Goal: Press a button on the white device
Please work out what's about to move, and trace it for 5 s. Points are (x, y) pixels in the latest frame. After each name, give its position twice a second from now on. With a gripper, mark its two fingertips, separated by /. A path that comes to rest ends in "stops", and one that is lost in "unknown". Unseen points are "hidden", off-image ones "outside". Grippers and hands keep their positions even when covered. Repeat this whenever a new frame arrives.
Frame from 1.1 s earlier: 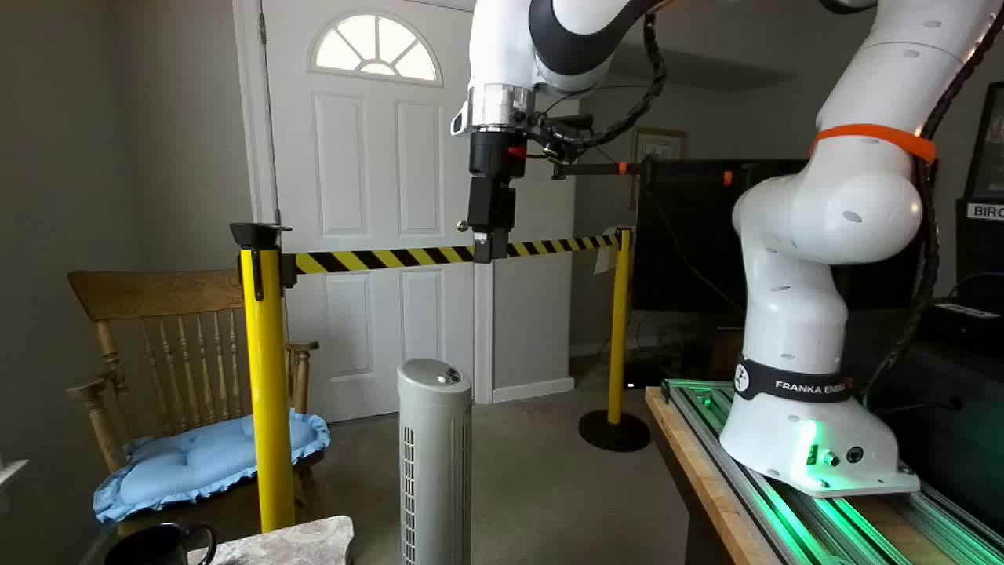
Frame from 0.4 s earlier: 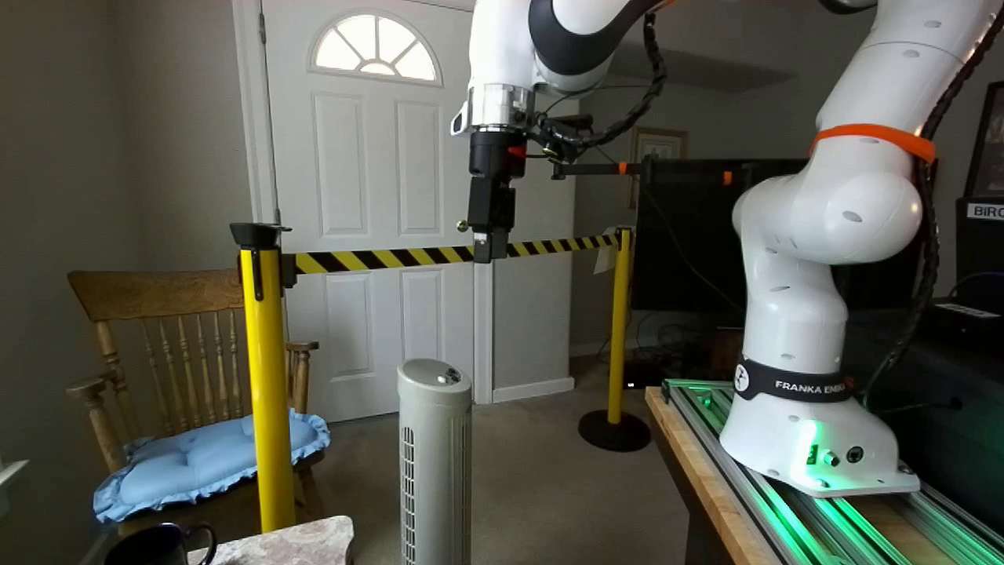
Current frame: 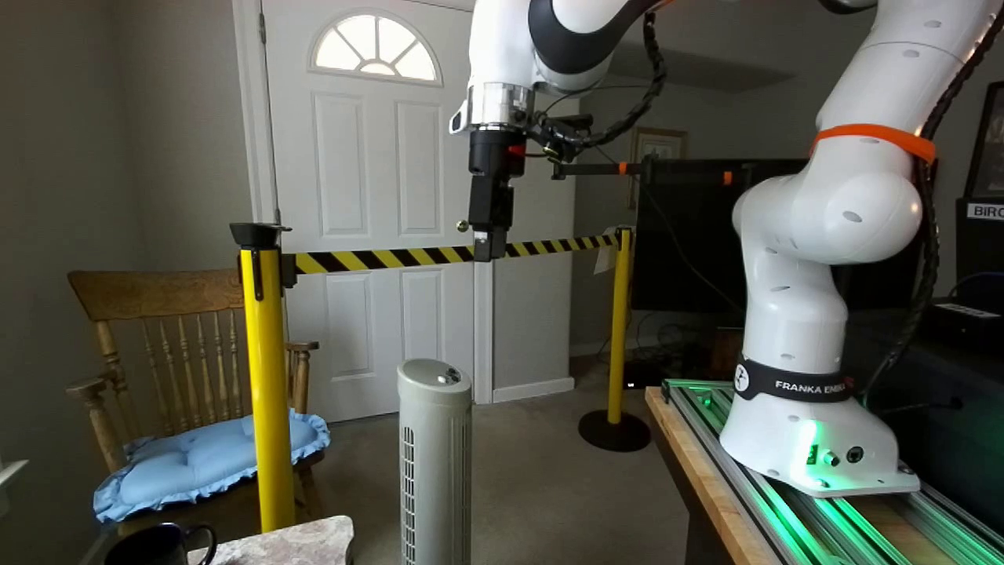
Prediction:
gripper: (496, 257)/(483, 263) (487, 255)/(475, 257) (478, 278)/(464, 285) (460, 320)/(453, 327) (451, 330)/(451, 331) (446, 332)/(445, 332) (440, 349)/(440, 349) (445, 358)/(445, 359) (450, 362)/(449, 362) (446, 367)/(446, 367) (446, 370)/(446, 371)

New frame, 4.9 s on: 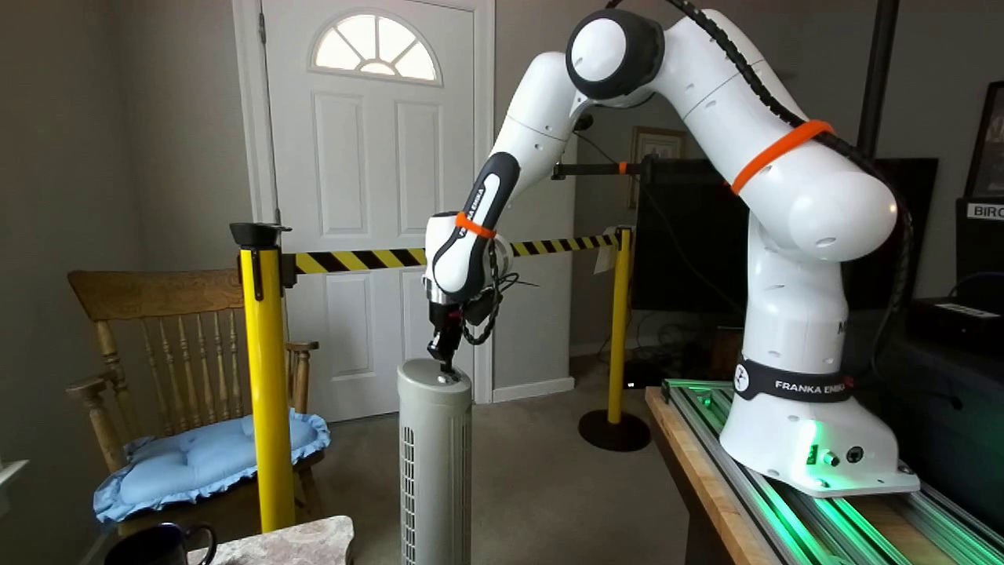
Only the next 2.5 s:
gripper: (446, 370)/(446, 370) (447, 370)/(447, 371) (440, 371)/(440, 371) (440, 366)/(439, 367) (456, 331)/(444, 340) (477, 303)/(458, 315)

